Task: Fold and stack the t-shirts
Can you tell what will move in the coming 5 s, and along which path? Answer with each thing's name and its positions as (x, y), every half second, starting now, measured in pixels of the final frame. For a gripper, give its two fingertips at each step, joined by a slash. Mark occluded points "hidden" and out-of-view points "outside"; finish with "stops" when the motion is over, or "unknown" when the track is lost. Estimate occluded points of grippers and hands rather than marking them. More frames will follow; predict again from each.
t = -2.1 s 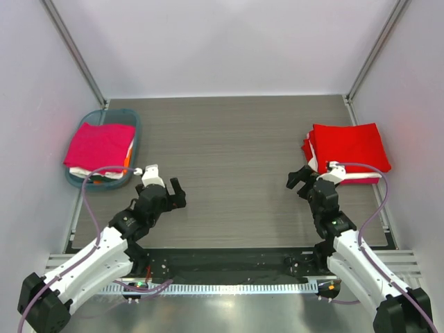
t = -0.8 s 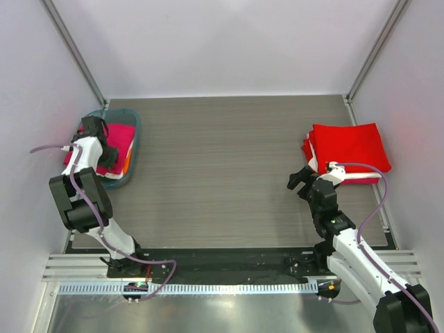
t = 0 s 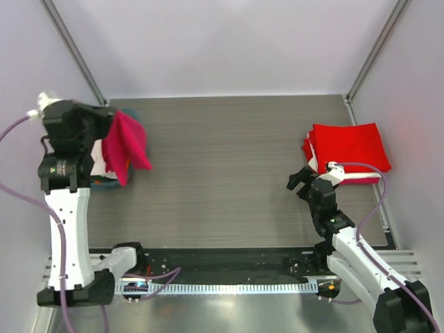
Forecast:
magenta t-shirt: (125, 144) (176, 157) (228, 169) (236, 171) (236, 171) (236, 171) (238, 171) (242, 174) (246, 175) stops
left gripper: (116, 111)/(114, 114) (136, 132)/(128, 139) (155, 153)/(142, 165) (207, 146)/(192, 154) (240, 166)/(222, 166) (247, 169)/(232, 168) (242, 171)/(235, 170) (234, 166)/(221, 165) (243, 166)/(221, 166) (260, 173)/(240, 169) (253, 176)/(243, 173)
right gripper: (289, 187)/(298, 195) (289, 187)/(299, 195) (290, 187)/(300, 195) (284, 180)/(293, 188) (276, 169)/(286, 177) (277, 160)/(284, 167) (283, 154)/(286, 159) (288, 151)/(290, 155) (291, 151)/(293, 155) stops

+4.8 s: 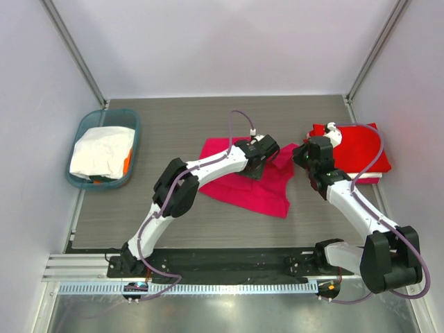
magenta t-shirt: (246, 176) (246, 176) (236, 174) (231, 174) (237, 157) (262, 186) (252, 202) (235, 203) (227, 199) stops
left gripper: (257, 179)/(246, 175) (243, 170)/(236, 169) (178, 157)/(176, 158) (148, 156)/(147, 159) (128, 149)/(126, 152) (133, 171)/(131, 175) (144, 182)/(143, 185) (143, 181)/(140, 188) (132, 179)/(126, 190) (135, 156)/(127, 171) (147, 142)/(135, 157)
right gripper: (293, 151)/(294, 154) (294, 151)/(295, 154) (297, 153)/(298, 156) (297, 142)/(298, 146) (324, 112)/(325, 116) (333, 111)/(334, 115) (298, 122)/(300, 125) (274, 127)/(280, 132) (273, 124)/(285, 134) (273, 123)/(285, 132) (272, 123)/(284, 129)

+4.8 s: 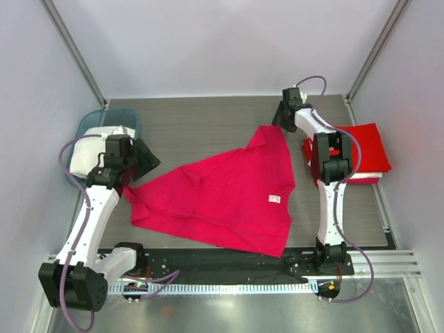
magenta t-shirt: (225, 198) (225, 198) (225, 198) (225, 198) (225, 198) (225, 198) (225, 198) (225, 198) (225, 197) (225, 197) (222, 185)
left gripper: (139, 139)/(129, 157) (158, 145)/(143, 158) (169, 147)/(154, 163) (190, 177)/(171, 182) (201, 201)/(180, 199) (196, 208)/(185, 207) (191, 207)/(186, 206) (184, 200)/(180, 200) (178, 194)/(173, 194) (171, 188)/(167, 188) (155, 159)/(152, 160)
right gripper: (273, 123)/(284, 130) (272, 122)/(283, 128) (273, 123)/(282, 127) (275, 125)/(282, 128) (275, 126)/(282, 129) (275, 126)/(283, 130) (274, 126)/(285, 131) (272, 125)/(286, 132) (270, 125)/(282, 130) (269, 125)/(277, 129) (287, 113)/(291, 115)

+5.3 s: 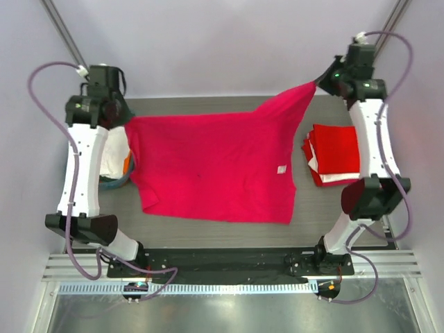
magenta t-shirt: (219, 162) (230, 142) (247, 160) (247, 158) (237, 55) (225, 110) (222, 149) (221, 152) (220, 150) stops
left gripper: (132, 117)/(130, 119) (86, 121)/(84, 124) (101, 120)/(100, 123) (146, 91)/(144, 94) (118, 45)/(117, 48) (143, 127)/(142, 130) (152, 177)/(151, 180) (149, 189)/(148, 192) (146, 188)/(146, 190) (144, 186)/(143, 189) (144, 184)/(143, 187)
right gripper: (315, 82)/(317, 85) (395, 97)/(397, 101) (398, 93)/(400, 97) (344, 53)/(346, 57) (371, 21)/(373, 25) (330, 118)/(332, 121) (313, 166)/(315, 169) (310, 172)/(312, 176) (304, 149)/(306, 152) (298, 126)/(300, 129) (291, 120)/(294, 123)

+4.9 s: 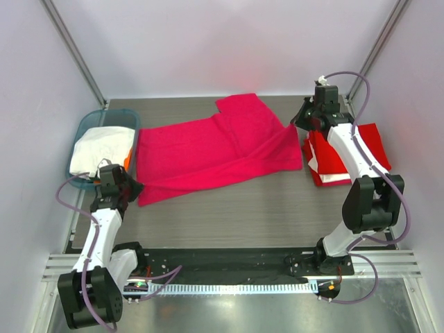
left gripper: (144, 185)/(143, 187) (144, 182)/(144, 185) (144, 181)/(144, 184) (144, 179)/(143, 182) (144, 177)/(143, 180) (144, 176)/(144, 179) (144, 176)/(144, 179) (144, 172)/(143, 175) (146, 170)/(134, 183) (143, 163)/(122, 162) (151, 182)/(136, 212)
right gripper: (291, 121)/(293, 124) (292, 111)/(294, 114) (290, 113)/(292, 115) (288, 112)/(290, 114) (286, 113)/(288, 116) (284, 110)/(287, 112) (284, 106)/(286, 109) (282, 106)/(284, 109) (276, 103)/(288, 110) (281, 133)/(293, 144) (286, 157)/(298, 171)

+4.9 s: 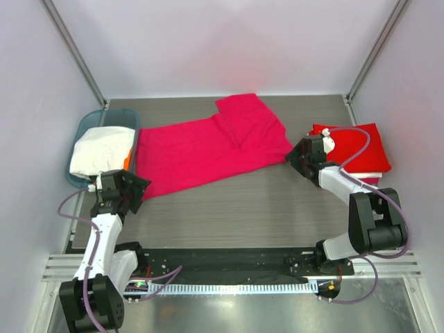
magenta t-shirt: (216, 146) (216, 146) (216, 146) (217, 146) (222, 148) (224, 153) (224, 155) (222, 156) (222, 156) (220, 148) (224, 160)
left gripper: (151, 182)/(135, 212) (150, 186)/(138, 214) (148, 192)/(139, 212) (145, 191)/(142, 198) (144, 183)/(142, 186) (140, 186)/(139, 190) (139, 189)/(138, 192) (138, 191)/(138, 194) (138, 188)/(137, 192) (127, 175)/(126, 178) (131, 187)/(130, 190)
right gripper: (286, 157)/(298, 171) (287, 155)/(296, 168) (289, 154)/(294, 165) (290, 159)/(293, 164) (297, 171)/(298, 175) (303, 185)/(304, 188) (298, 186)/(300, 189) (297, 186)/(299, 189) (299, 181)/(300, 185) (306, 153)/(307, 157) (310, 174)/(311, 177)

